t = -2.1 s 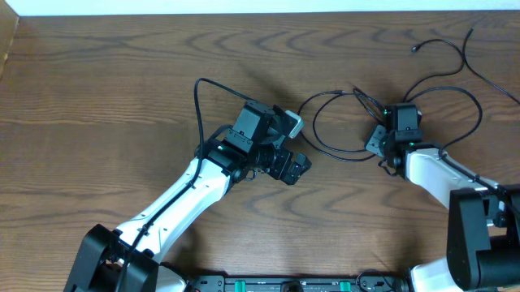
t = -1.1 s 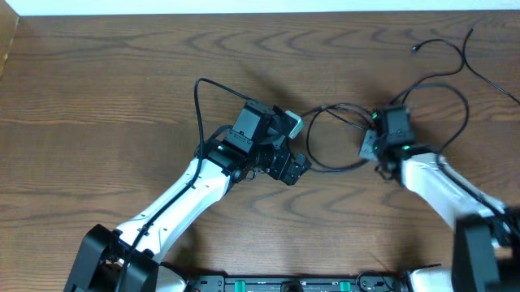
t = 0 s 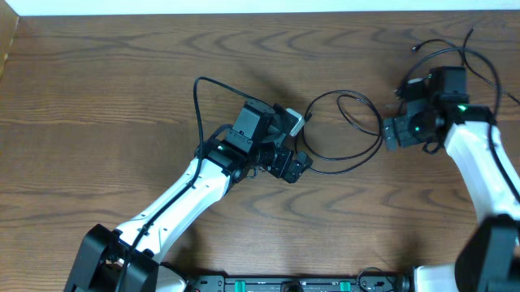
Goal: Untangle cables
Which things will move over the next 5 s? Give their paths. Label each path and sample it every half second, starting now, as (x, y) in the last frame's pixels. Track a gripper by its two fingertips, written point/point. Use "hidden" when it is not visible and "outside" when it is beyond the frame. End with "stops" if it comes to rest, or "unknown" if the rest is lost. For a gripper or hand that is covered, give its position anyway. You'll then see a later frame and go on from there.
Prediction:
robot's right gripper: (383, 135)/(421, 126) (373, 154)/(402, 144) (355, 141)/(380, 135) (356, 116)/(390, 128) (366, 103)/(395, 127) (362, 133)/(376, 142) (376, 135)/(387, 140) (341, 129)/(353, 134) (345, 136)/(362, 140) (366, 146)/(384, 154) (374, 150)/(381, 154)

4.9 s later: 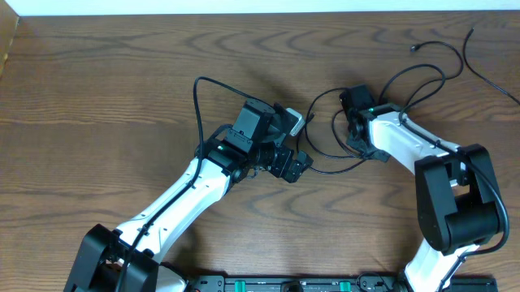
long black cable: (368, 118) (368, 118) (368, 118) (364, 116) (359, 113) (350, 117) (355, 126) (375, 129) (390, 129) stops
robot's left gripper: (282, 141)/(311, 162) (282, 141)/(311, 162) (282, 141)/(311, 162) (282, 141)/(311, 162) (282, 141)/(311, 162) (282, 141)/(311, 162) (282, 133)/(312, 156) (268, 123)/(301, 144) (266, 127)/(298, 148) stops
robot's right gripper: (374, 150)/(379, 153) (373, 146)/(394, 155) (372, 146)/(393, 156) (354, 147)/(377, 159) (331, 151)/(351, 161) (344, 151)/(344, 151) (364, 161)/(364, 161) (454, 81)/(454, 81) outside (496, 100)/outside (408, 126)/(444, 117)

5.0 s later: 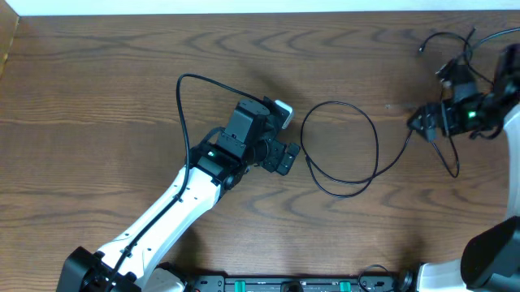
long black cable: (392, 130) (392, 130) (399, 117) (449, 121) (495, 126) (490, 134) stops
robot's left gripper: (266, 127)/(299, 149) (267, 127)/(299, 149) (268, 128)/(301, 150) (268, 128)/(301, 150) (268, 128)/(301, 150) (268, 128)/(301, 150) (268, 128)/(301, 150) (268, 128)/(301, 150) (272, 117)/(306, 138) (227, 117)/(271, 139) (202, 121)/(251, 141)
robot's right gripper: (408, 126)/(444, 117) (418, 144)/(429, 141) (475, 81)/(475, 81) outside outside outside outside outside (502, 74)/outside (424, 123)/(449, 108) (391, 213)/(452, 172)

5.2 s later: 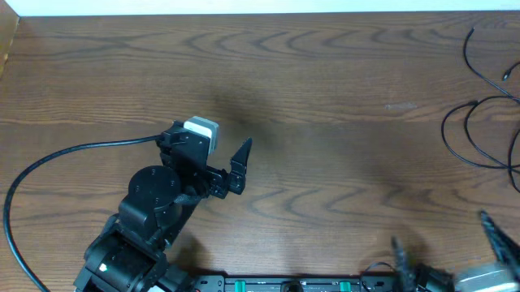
robot's right gripper: (398, 230)/(478, 207) (413, 264)/(486, 239) outside outside (429, 282)/outside (419, 170)/(494, 158) (396, 158)/(445, 152) (387, 167)/(431, 164) (386, 167)/(429, 165) (377, 169)/(420, 162) (377, 169)/(420, 162)

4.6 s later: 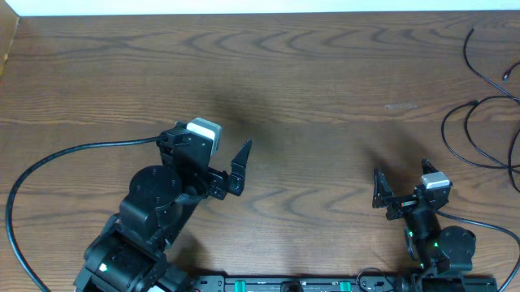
robot's left gripper: (201, 122)/(250, 142) (190, 134)/(238, 143) (182, 163)/(226, 165) (208, 180)/(247, 190) (205, 151)/(244, 162) (164, 147)/(208, 152) (158, 160)/(200, 161) (160, 164)/(201, 165) stops

